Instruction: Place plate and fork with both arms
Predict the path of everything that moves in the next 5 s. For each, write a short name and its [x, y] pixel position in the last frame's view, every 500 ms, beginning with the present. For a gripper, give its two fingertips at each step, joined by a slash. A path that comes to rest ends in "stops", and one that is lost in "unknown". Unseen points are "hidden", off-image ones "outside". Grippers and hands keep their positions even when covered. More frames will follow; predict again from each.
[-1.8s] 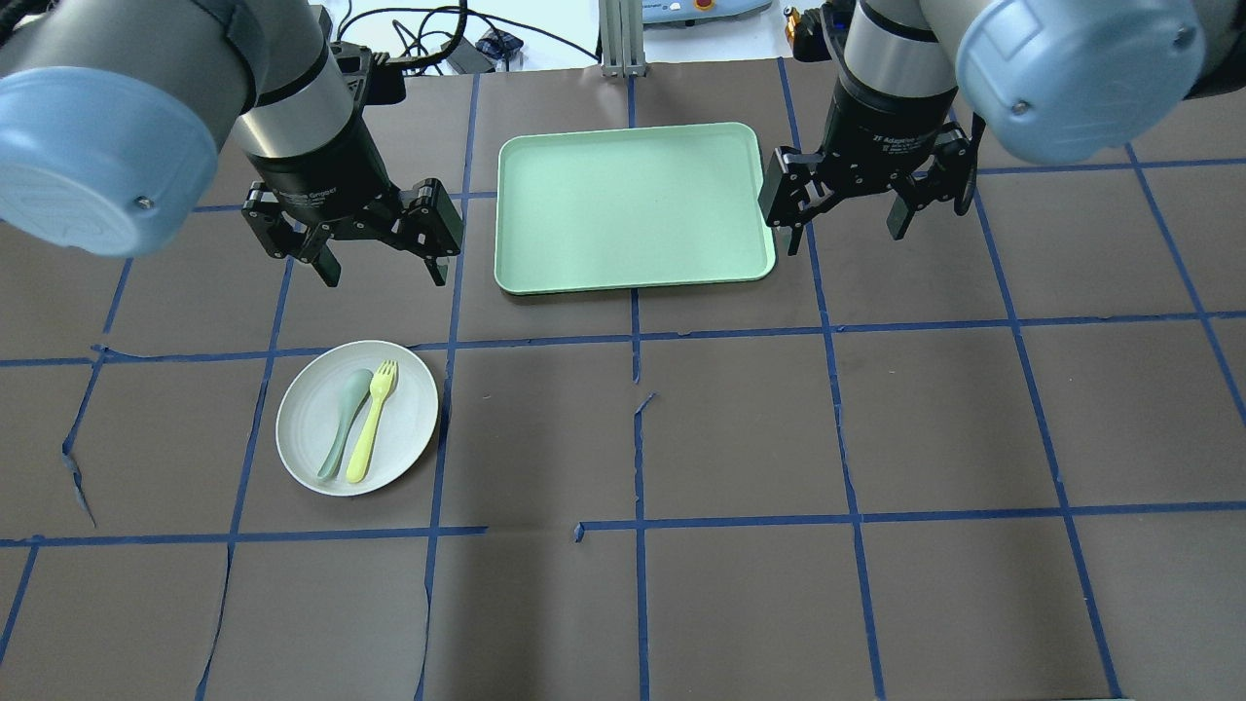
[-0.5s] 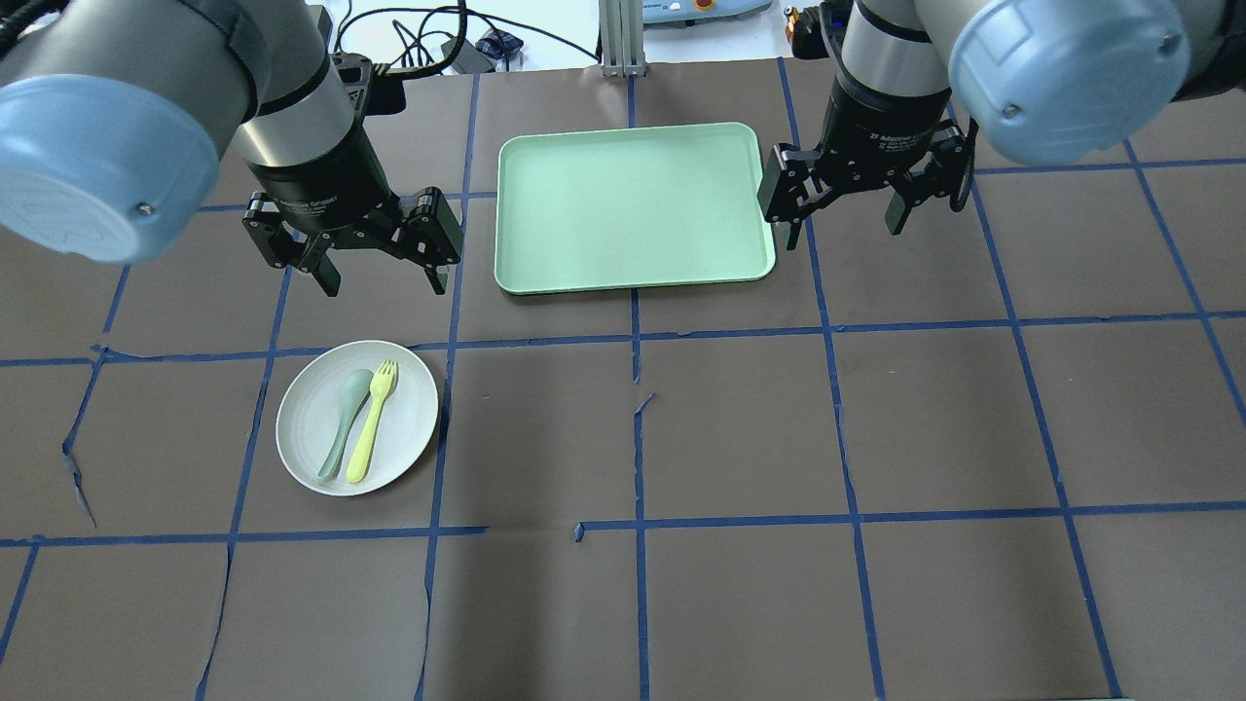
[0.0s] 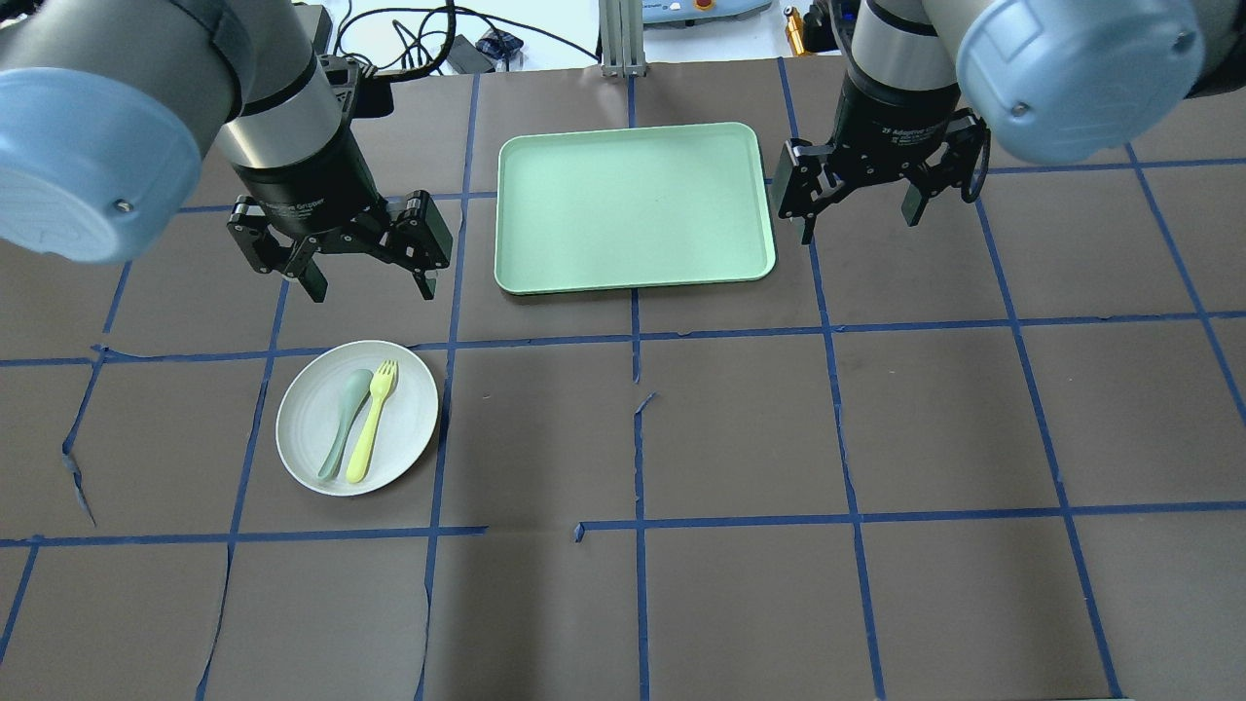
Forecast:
white round plate: [356, 417] [356, 417] [356, 417] [356, 417] [356, 417] [356, 417] [356, 417] [356, 417] [348, 418] [349, 405] [342, 346]
yellow plastic fork: [372, 421] [372, 421] [372, 421] [372, 421] [372, 421] [372, 421] [372, 421] [372, 421] [363, 422] [364, 410] [360, 352]
pale green spoon: [345, 421] [345, 421] [345, 421] [345, 421] [345, 421] [345, 421] [345, 421] [345, 421] [336, 422] [336, 409] [330, 355]
robot's left gripper: [328, 296]/[428, 292] [325, 296]/[425, 292] [334, 299]/[432, 296] [331, 301]/[425, 297] [241, 315]/[330, 301] [189, 373]/[262, 365] [227, 413]/[287, 407] [252, 428]/[301, 423] [277, 427]/[286, 427] [277, 400]/[281, 400] [253, 364]/[255, 363]
robot's right gripper: [808, 235]/[905, 218] [812, 243]/[913, 228] [806, 246]/[907, 233] [802, 248]/[900, 235] [801, 251]/[898, 238] [797, 257]/[892, 245] [797, 263]/[891, 250] stops

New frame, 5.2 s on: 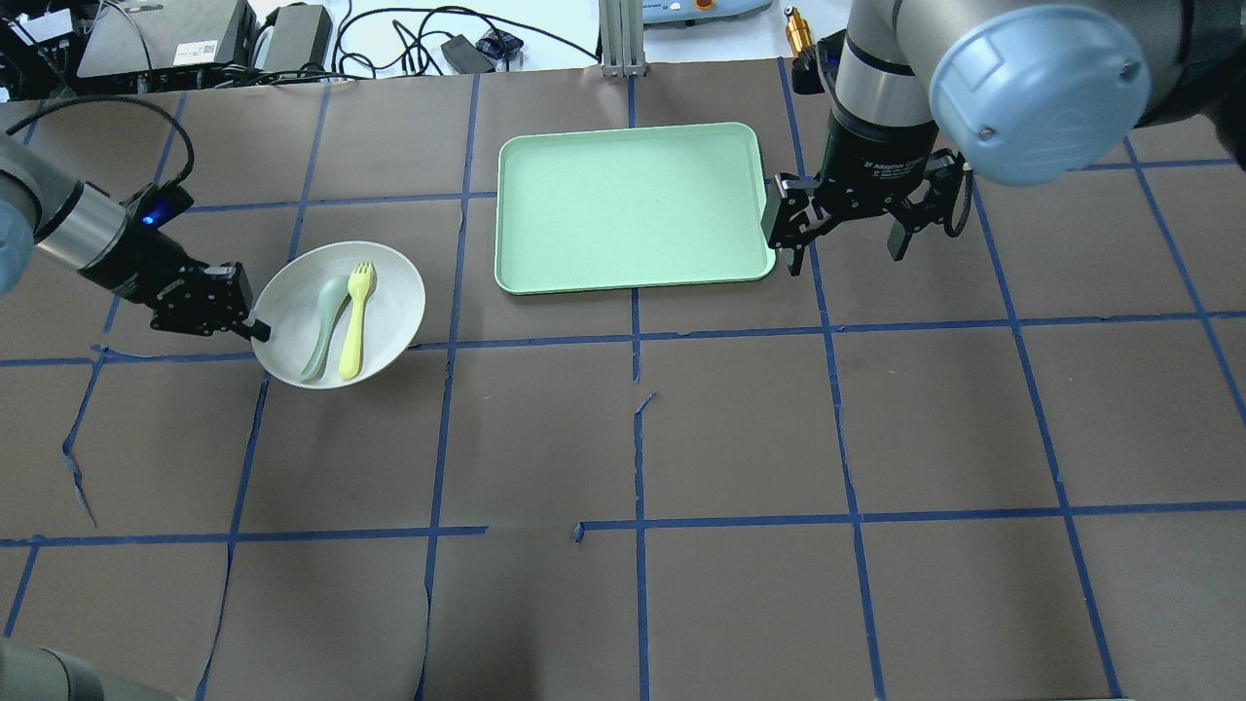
white round plate: [337, 313] [470, 213] [558, 188] [616, 201] [634, 204] stops
yellow plastic fork: [356, 319] [483, 221] [569, 196] [624, 207] [642, 211] stops
pale green spoon: [325, 325] [458, 225] [544, 201] [601, 211] [619, 215] stops
robot's left gripper: [271, 333]/[274, 331] [405, 239]/[407, 238] [526, 214]/[529, 212] [563, 226]/[565, 224] [570, 225]/[583, 218] [494, 204]/[547, 184] [331, 219]/[399, 214] [294, 244]/[362, 241] [297, 253]/[364, 249] stops
robot's right gripper: [797, 266]/[890, 253] [796, 266]/[888, 253] [793, 271]/[884, 259] [792, 271]/[883, 259] [790, 264]/[880, 251] [768, 207]/[852, 198] [721, 171]/[784, 163] [662, 189]/[707, 185] [652, 210]/[691, 206] [640, 218]/[677, 216] [638, 220]/[675, 218]

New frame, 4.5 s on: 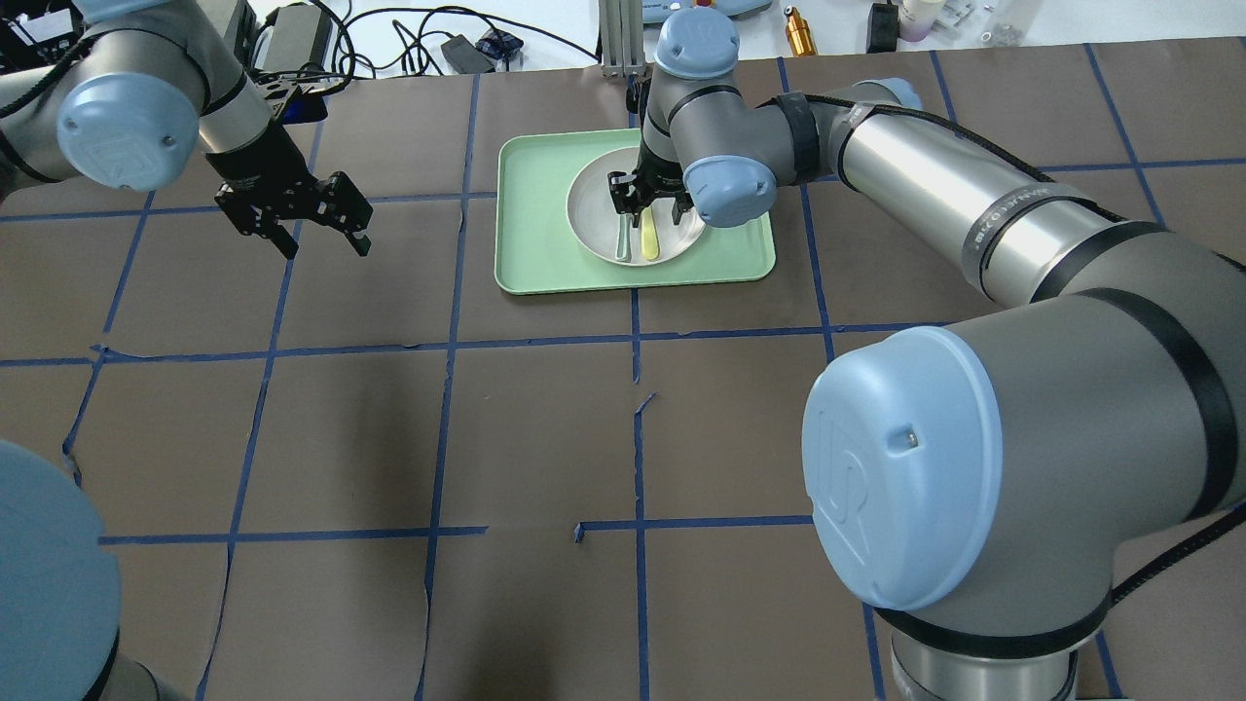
yellow plastic fork: [646, 212] [649, 211] [651, 209] [659, 205] [686, 190] [713, 176] [721, 184] [725, 197] stops
robot's left gripper: [297, 255]/[364, 252] [297, 256]/[364, 252] [296, 255]/[363, 252] [293, 254]/[360, 251] [290, 252]/[358, 248] [293, 256]/[361, 253] [300, 257]/[369, 253] [299, 254]/[368, 251] [320, 238]/[395, 233] [348, 264]/[434, 251] [339, 277]/[433, 259]
robot's right gripper: [639, 219]/[677, 216] [638, 220]/[675, 218] [643, 220]/[668, 219] [653, 213]/[665, 213] [657, 186]/[669, 187] [709, 174]/[722, 175] [724, 209]/[735, 209] [721, 203]/[751, 202] [742, 188]/[816, 182] [764, 197]/[855, 188] [747, 228]/[840, 219]

